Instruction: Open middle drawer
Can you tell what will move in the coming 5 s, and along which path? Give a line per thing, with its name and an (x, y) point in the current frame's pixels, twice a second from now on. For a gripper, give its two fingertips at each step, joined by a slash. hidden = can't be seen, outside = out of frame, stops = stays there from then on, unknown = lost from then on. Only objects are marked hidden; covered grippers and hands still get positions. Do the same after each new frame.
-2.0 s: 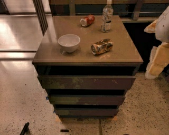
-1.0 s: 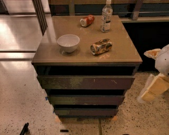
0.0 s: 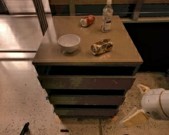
white robot gripper with yellow fingers: (137, 86)/(120, 124) (133, 91)/(120, 116) (126, 99)/(124, 105) (126, 101)/(125, 104) (124, 104)/(123, 106) (121, 108)/(119, 110) (118, 112)/(116, 113) (117, 112)/(116, 114) (116, 110)/(114, 112) (114, 105)/(112, 107) (112, 98)/(110, 100)

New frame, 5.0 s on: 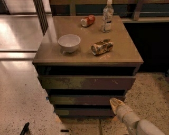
white robot gripper with yellow fingers: (112, 98)/(110, 100) (111, 92)/(109, 94) (111, 93)/(109, 94) (112, 91)/(109, 92) (112, 89)/(109, 91) (112, 88)/(109, 89) (111, 88)/(108, 89) (111, 89)/(108, 90) (112, 90)/(109, 92) (113, 92)/(111, 94) (114, 94)/(112, 95)

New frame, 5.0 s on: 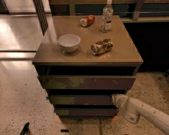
dark gray drawer: (86, 88) (86, 88) (86, 88) (86, 89) (86, 89) (86, 90) (86, 91) (86, 92) (86, 93) stops
white robot gripper with yellow fingers: (114, 94)/(112, 95) (111, 91)/(109, 92) (111, 91)/(109, 93) (111, 92)/(108, 94) (110, 93)/(108, 95) (110, 94)/(108, 96) (111, 95)/(109, 96) (112, 96)/(110, 97) (112, 97)/(111, 99) stops

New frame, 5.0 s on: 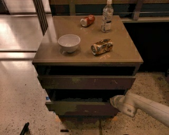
dark gray drawer: (86, 94) (86, 95) (86, 98) (86, 98) (86, 98) (85, 101) (86, 104) (86, 107) (86, 107) (86, 109) (86, 111)
white robot gripper with yellow fingers: (112, 98)/(110, 100) (110, 100)/(108, 102) (110, 103)/(109, 104) (110, 102)/(108, 103) (109, 99)/(107, 101) (109, 103)/(107, 105) (110, 109)/(108, 110) (111, 111)/(109, 113) (112, 112)/(111, 113) (116, 112)/(114, 113) (119, 112)/(117, 113)

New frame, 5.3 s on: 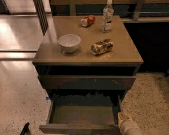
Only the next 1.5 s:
white robot gripper with yellow fingers: (121, 112)/(119, 113) (123, 112)/(117, 114) (125, 113)/(115, 114) (126, 113)/(114, 114)

